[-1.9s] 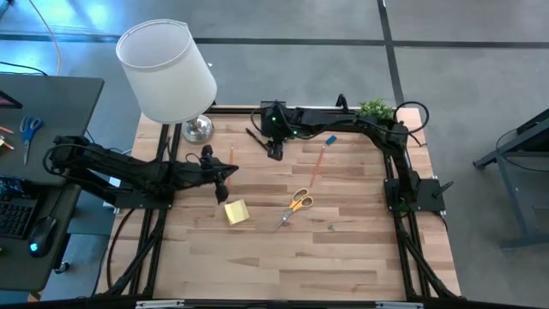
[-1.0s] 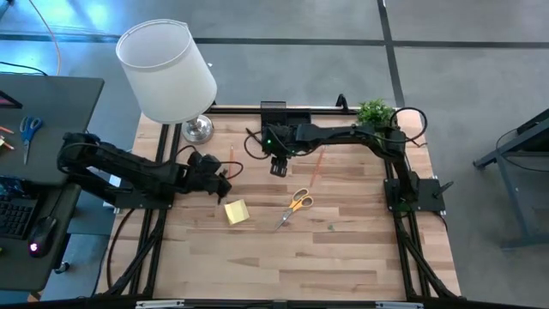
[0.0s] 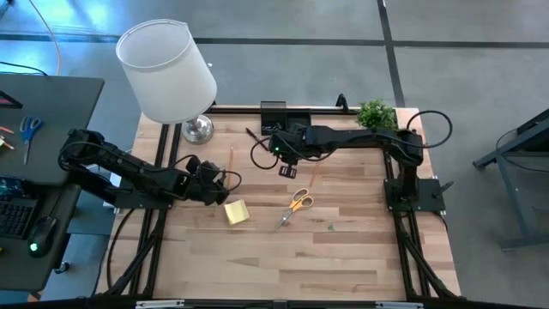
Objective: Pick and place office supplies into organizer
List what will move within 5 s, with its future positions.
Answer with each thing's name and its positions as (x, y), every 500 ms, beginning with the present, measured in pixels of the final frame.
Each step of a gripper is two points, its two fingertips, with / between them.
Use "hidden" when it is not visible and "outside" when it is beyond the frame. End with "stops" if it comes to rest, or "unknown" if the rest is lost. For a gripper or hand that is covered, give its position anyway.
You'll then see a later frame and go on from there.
robot's left gripper: (219, 170)/(226, 176) (220, 170)/(226, 176) (222, 170)/(227, 177) (222, 174)/(228, 180) (218, 176)/(225, 182) (217, 178)/(224, 183) (217, 179)/(223, 183) (219, 181)/(220, 182) (222, 179)/(223, 179) (232, 171)/(232, 171) (235, 160)/(236, 161)
robot's right gripper: (286, 154)/(287, 150) (297, 155)/(298, 151) (299, 157)/(301, 153) (299, 158)/(300, 155) (298, 156)/(299, 152) (296, 146)/(297, 142) (295, 146)/(297, 143) (296, 148)/(298, 144) (297, 150)/(298, 146) (294, 154)/(295, 151) (284, 158)/(284, 154)

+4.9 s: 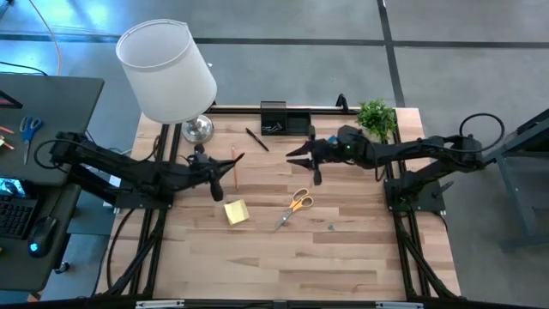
dark pen: (232, 163) (238, 165) (244, 168) (247, 170) (247, 172) (247, 172) (246, 170) (246, 169) (251, 152) (271, 110) (279, 105)
robot's left gripper: (235, 163)/(235, 163) (245, 162)/(245, 163) (248, 165)/(249, 166) (250, 169)/(250, 171) (250, 170)/(250, 171) (250, 171)/(251, 172) (250, 172)/(251, 173) (250, 169)/(250, 171) (245, 163)/(248, 171) (239, 159)/(243, 168) (239, 159)/(243, 168)
robot's right gripper: (286, 160)/(286, 156) (269, 163)/(268, 159) (260, 165)/(256, 150) (258, 171)/(254, 157) (257, 175)/(253, 164) (251, 175)/(248, 167) (251, 176)/(249, 169) (250, 168)/(249, 167) (251, 148)/(251, 147) (270, 102)/(270, 101) (281, 99)/(281, 98)

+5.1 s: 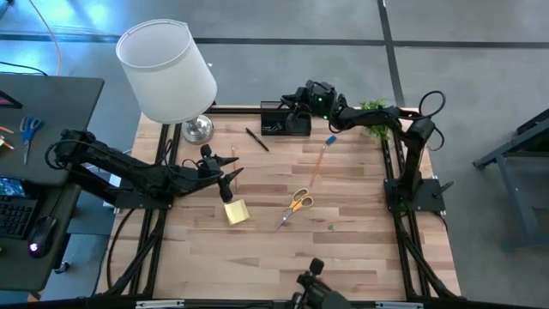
robot's left gripper: (239, 159)/(243, 168) (239, 159)/(244, 168) (231, 152)/(237, 159) stops
robot's right gripper: (281, 99)/(282, 97) (281, 100)/(284, 96) (271, 111)/(274, 103) (265, 144)/(267, 136) (267, 149)/(270, 142) stops

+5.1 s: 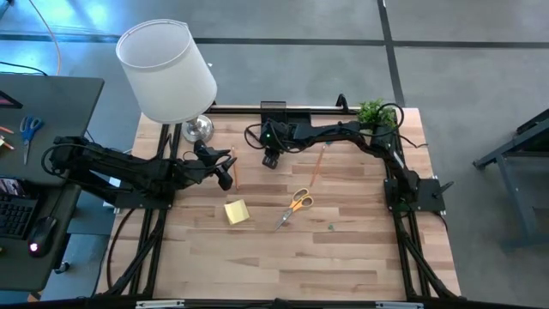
robot's right gripper: (266, 151)/(269, 146) (264, 151)/(267, 145) (259, 153)/(261, 148) (260, 151)/(264, 146) (258, 150)/(262, 146) (261, 155)/(265, 151) (252, 167)/(255, 163) (250, 135)/(253, 130) (250, 144)/(254, 140) (259, 147)/(263, 143) (261, 151)/(263, 148)

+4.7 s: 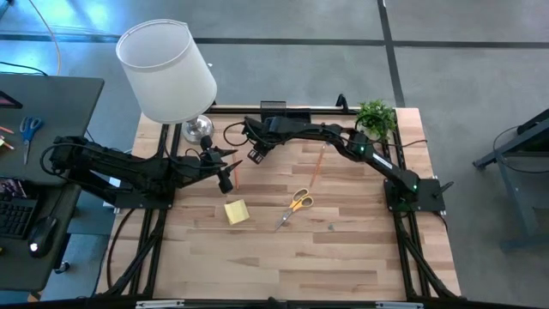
black pen: hidden hidden hidden hidden hidden (259, 139) (261, 147) (262, 152) stops
robot's left gripper: (238, 151)/(242, 160) (238, 151)/(242, 160) (236, 151)/(241, 160) (227, 147)/(232, 156) (228, 149)/(232, 158) (241, 151)/(245, 160) (248, 148)/(253, 157) (255, 148)/(258, 156) (261, 144)/(264, 152) (268, 148)/(269, 151) (270, 155)/(270, 156)
robot's right gripper: (261, 149)/(265, 145) (262, 151)/(262, 150) (261, 137)/(261, 137) (269, 130)/(270, 130) (270, 140)/(271, 139) (270, 149)/(270, 149) (270, 156)/(270, 156) (270, 159)/(270, 159) (269, 161)/(269, 160) stops

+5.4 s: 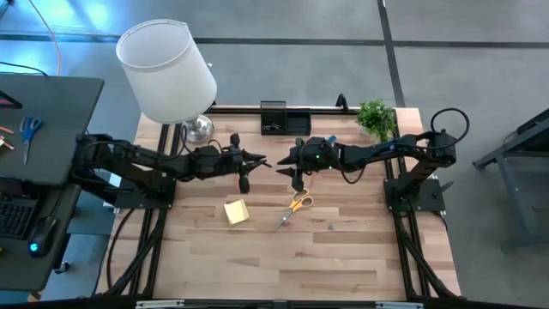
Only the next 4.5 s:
black pen: (259, 160) (256, 168) stops
robot's left gripper: (266, 159)/(266, 161) (264, 173)/(264, 174) stops
robot's right gripper: (276, 171)/(277, 164) (269, 164)/(268, 156) (259, 179)/(257, 170) (266, 186)/(265, 178) (255, 186)/(254, 179) (249, 181)/(249, 178) (262, 187)/(262, 185) (264, 174)/(263, 170) (256, 172)/(255, 162) (256, 173)/(255, 163)

